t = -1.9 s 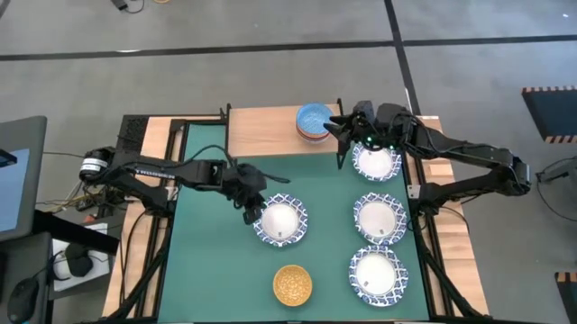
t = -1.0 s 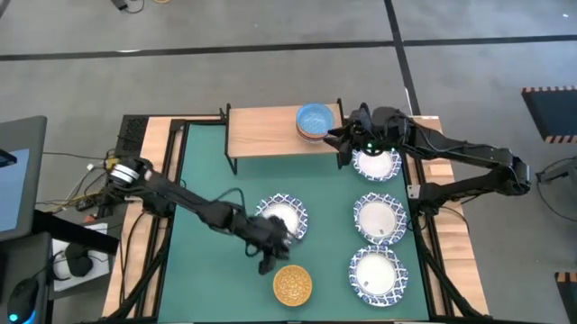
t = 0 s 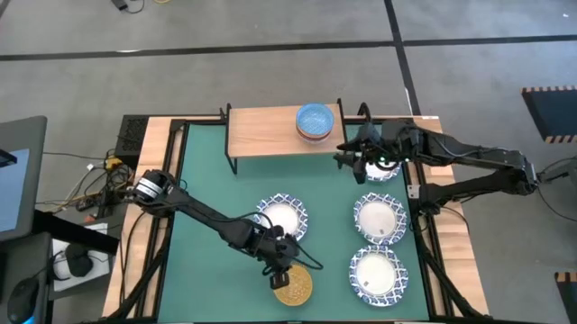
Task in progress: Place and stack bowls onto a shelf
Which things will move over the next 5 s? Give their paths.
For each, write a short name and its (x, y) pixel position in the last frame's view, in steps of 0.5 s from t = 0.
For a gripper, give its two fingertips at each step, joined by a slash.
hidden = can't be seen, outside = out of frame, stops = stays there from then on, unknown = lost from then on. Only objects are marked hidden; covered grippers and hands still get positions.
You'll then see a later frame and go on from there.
yellow patterned bowl: (292, 285) (289, 279) (298, 244) (316, 185) (319, 149) (319, 131) (320, 116) (318, 116) (316, 113) (316, 114) (317, 118)
robot's left gripper: (291, 263)/(292, 269) (285, 261)/(285, 264) (300, 232)/(300, 232) (311, 156)/(311, 157) (309, 133)/(309, 133) (317, 116)/(318, 117) (295, 82)/(299, 87) (276, 95)/(280, 100) (276, 99)/(280, 105) stops
robot's right gripper: (334, 156)/(337, 147) (351, 148)/(355, 139) (353, 161)/(357, 153) (347, 171)/(349, 161) (328, 151)/(335, 138) (333, 124)/(334, 123) (323, 102)/(324, 101) (325, 110)/(326, 109) (327, 109)/(328, 108) (322, 109)/(326, 107) (324, 110)/(331, 105)

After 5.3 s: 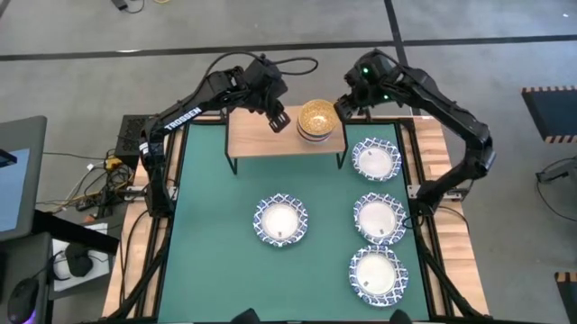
blue-rimmed white plate: (377, 159) (377, 159) (377, 159) (377, 159) (377, 159) (378, 159) (382, 161) (372, 155) (368, 153) stops
robot's left gripper: (280, 102)/(283, 108) (283, 101)/(286, 106) (302, 95)/(305, 101) (305, 111)/(307, 117) (302, 122)/(304, 128) (296, 119)/(298, 125) (293, 111)/(295, 117) stops
robot's right gripper: (335, 107)/(341, 102) (332, 112)/(338, 109) (362, 109)/(369, 107) (378, 141)/(385, 142) (390, 162)/(397, 163) (396, 164)/(403, 165) (390, 174)/(396, 175) (385, 165)/(392, 166) (380, 169)/(389, 173) (379, 162)/(384, 165) (381, 157)/(382, 157)

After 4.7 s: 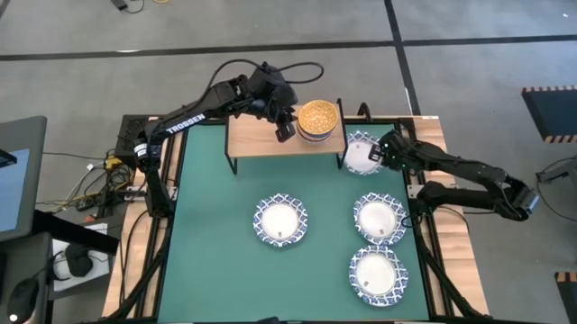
blue-rimmed white plate: (364, 153) (364, 153) (364, 153) (365, 144) (369, 121) (368, 103) (351, 106) (331, 105) (297, 101) (264, 129) (260, 127)
robot's left gripper: (295, 111)/(297, 117) (294, 112)/(296, 118) (292, 109)/(294, 116) (286, 111)/(288, 117) (294, 109)/(296, 115) (315, 95)/(320, 106) (321, 95)/(325, 105) (315, 101)/(316, 103) (271, 84)/(271, 84) (250, 120)/(250, 120) (242, 116)/(244, 116)
robot's right gripper: (383, 161)/(384, 161) (382, 158)/(384, 159) (378, 158)/(386, 163) (377, 160)/(377, 160) (392, 132)/(392, 132) (389, 109)/(390, 109) (368, 110)/(368, 110) (361, 110)/(362, 109) (373, 104)/(378, 101) stops

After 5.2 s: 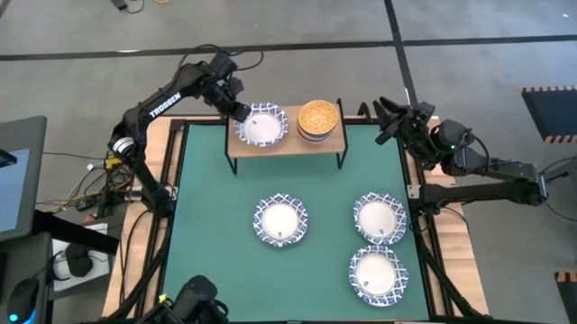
blue-rimmed white plate: (280, 220) (280, 220) (280, 220) (280, 220) (280, 220) (280, 220) (281, 223) (281, 214) (280, 213) (278, 211) (274, 200)
robot's left gripper: (240, 115)/(244, 118) (224, 101)/(232, 105) (235, 110)/(244, 116) (261, 153)/(270, 163) (275, 186)/(280, 198) (265, 216)/(270, 227) (253, 222)/(257, 232) (256, 212)/(262, 222) (255, 197)/(262, 205) (258, 196)/(261, 201) (258, 190)/(259, 191)
robot's right gripper: (374, 101)/(380, 98) (369, 102)/(376, 98) (339, 126)/(344, 121) (336, 157)/(340, 152) (332, 196)/(337, 193) (303, 221)/(312, 217) (303, 221)/(306, 220) (300, 211)/(300, 211) (302, 206)/(302, 206) (297, 206)/(297, 206) (296, 203)/(297, 201)

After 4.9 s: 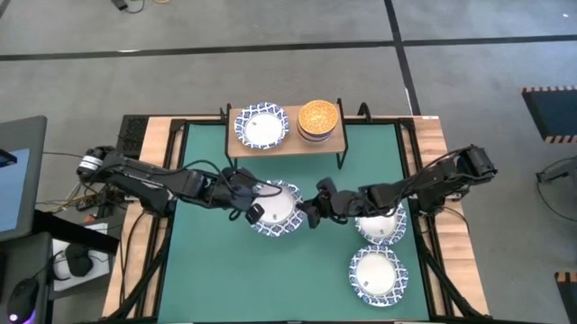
blue-rimmed white plate: (276, 208) (269, 169) (262, 131) (260, 113) (265, 123) stops
robot's left gripper: (260, 194)/(260, 194) (238, 152)/(238, 152) (226, 108)/(226, 108) (240, 110)/(241, 110) (238, 112)/(245, 111) (233, 120)/(240, 120) (243, 123)/(250, 126) (245, 126)/(249, 133) (245, 137)/(249, 145) (239, 151)/(242, 159) (233, 155)/(236, 164)
robot's right gripper: (295, 206)/(297, 204) (313, 169)/(314, 165) (339, 142)/(341, 138) (350, 144)/(351, 140) (350, 149)/(353, 145) (345, 152)/(347, 148) (348, 162)/(351, 159) (363, 210)/(367, 207) (354, 226)/(360, 221) (340, 233)/(340, 233) (341, 212)/(343, 209)

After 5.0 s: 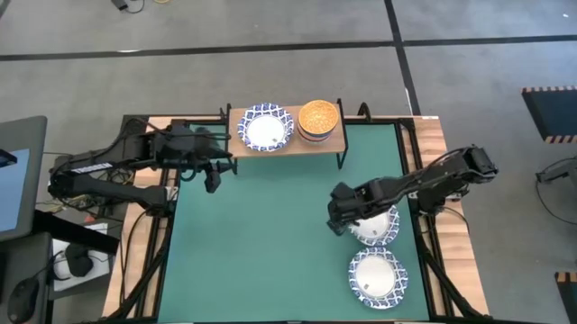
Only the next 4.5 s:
blue-rimmed white plate: (372, 221) (372, 221) (372, 221) (372, 219) (361, 219) (348, 223) (338, 226) (327, 230) (320, 233) (319, 235)
robot's left gripper: (233, 155)/(236, 164) (226, 158)/(229, 166) (221, 158)/(225, 166) (222, 146)/(228, 154) (229, 151)/(234, 159) (240, 150)/(244, 158) (245, 150)/(249, 159) (240, 155)/(244, 164) (241, 158)/(244, 167) (242, 160)/(245, 169)
robot's right gripper: (341, 212)/(343, 209) (358, 199)/(360, 188) (369, 197)/(371, 189) (369, 197)/(371, 193) (363, 198)/(364, 195) (358, 204)/(359, 203) (347, 213)/(347, 213) (322, 203)/(322, 203) (330, 205)/(337, 199) (326, 219)/(332, 214)

